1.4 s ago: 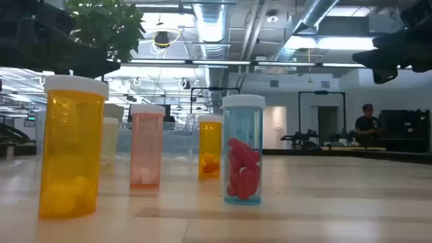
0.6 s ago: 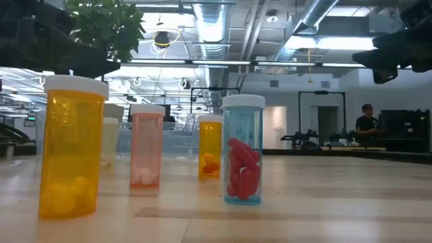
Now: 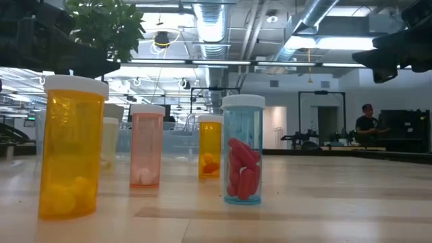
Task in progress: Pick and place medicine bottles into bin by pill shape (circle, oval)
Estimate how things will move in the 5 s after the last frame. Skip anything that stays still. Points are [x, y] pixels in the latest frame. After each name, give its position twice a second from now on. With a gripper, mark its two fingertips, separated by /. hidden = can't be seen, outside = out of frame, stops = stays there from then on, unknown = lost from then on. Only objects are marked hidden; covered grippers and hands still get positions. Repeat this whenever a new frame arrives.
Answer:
left gripper: [120, 65]/[119, 68] [116, 59]/[119, 69] [112, 53]/[119, 70] [109, 46]/[117, 71] [107, 34]/[105, 71] [106, 21]/[93, 71] [89, 15]/[85, 68] [57, 19]/[81, 61] outside outside outside
right gripper: [352, 57]/[353, 59] [357, 49]/[352, 57] [362, 40]/[350, 56] [365, 33]/[349, 54] [363, 35]/[348, 55] [360, 36]/[347, 57] [359, 38]/[346, 58] [359, 41]/[346, 60] [359, 43]/[346, 61] stops

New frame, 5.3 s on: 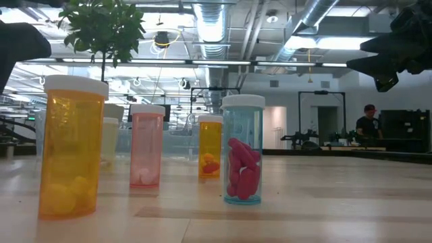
pale green pill bottle: hidden hidden hidden hidden hidden hidden [60, 78] [114, 84] [114, 111] [112, 128] hidden
left gripper: outside outside outside outside outside outside [52, 55]/[68, 56] [105, 71]/[115, 70] [112, 101]/[118, 100] [110, 121]/[116, 120] [112, 126]/[119, 125]

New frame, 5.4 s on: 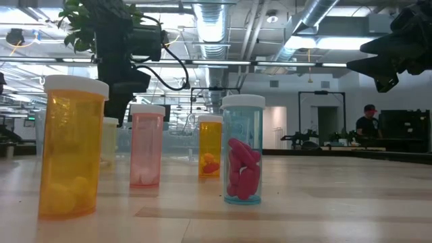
left gripper: [114, 127]/[121, 126] [111, 127]/[120, 127] [112, 128]/[122, 128] [112, 128]/[122, 128] [111, 127]/[121, 127] [116, 99]/[126, 102] [122, 58]/[135, 64] [108, 63]/[125, 71] [109, 97]/[125, 101] [103, 113]/[122, 116] [97, 130]/[119, 132]

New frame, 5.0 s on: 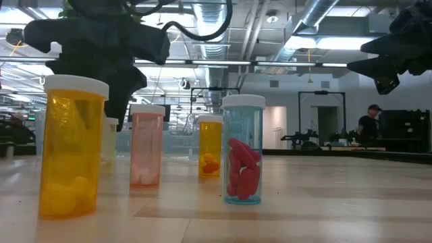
pale yellow pill bottle: [107, 143] [107, 143] [109, 138] hidden hidden hidden [126, 91] [134, 115] [127, 133] [133, 134] [133, 136]
left gripper: [97, 130]/[119, 132] [104, 131]/[119, 131] [107, 127]/[120, 127] outside outside outside [125, 85]/[129, 84] [132, 109]/[136, 107] [127, 126]/[131, 124] [133, 126]/[135, 124] [132, 127]/[137, 126]

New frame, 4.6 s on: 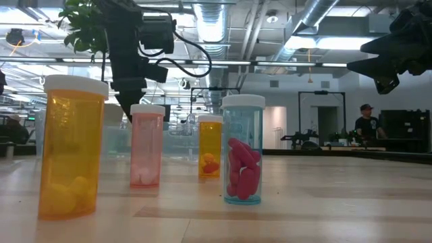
left gripper: [134, 126]/[136, 124] [131, 127]/[137, 126] [129, 128]/[137, 128] [129, 127]/[138, 127] [137, 114]/[145, 115] [158, 88]/[158, 88] [191, 49]/[167, 47] [204, 38]/[173, 35] [188, 70]/[174, 65] [178, 91]/[175, 85] [177, 95]/[175, 87]
right gripper: [360, 49]/[346, 66] [360, 49]/[346, 66] [360, 49]/[346, 66] [360, 49]/[346, 66] [360, 49]/[346, 66] [360, 49]/[346, 66] [360, 49]/[346, 66] [360, 50]/[346, 68] [359, 55]/[346, 71] [359, 58]/[346, 74] [359, 59]/[346, 75]

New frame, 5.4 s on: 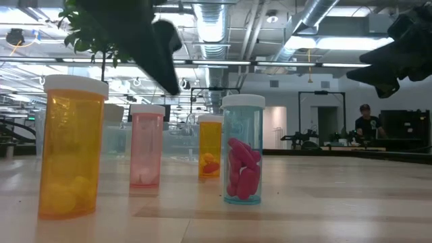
pink pill bottle: [146, 146] [146, 146] [146, 146] [146, 146] [145, 145] [144, 94] [142, 31] [126, 20] [106, 47] [88, 86] hidden
left gripper: [175, 95]/[171, 86] [144, 101]/[169, 113] [147, 107]/[169, 123] [144, 115]/[165, 125] [142, 117]/[155, 126] [143, 75]/[150, 77] [144, 21]/[146, 16] [128, 8]/[121, 7] [106, 35]/[97, 35] [91, 83]/[79, 83] [89, 111]/[81, 111]

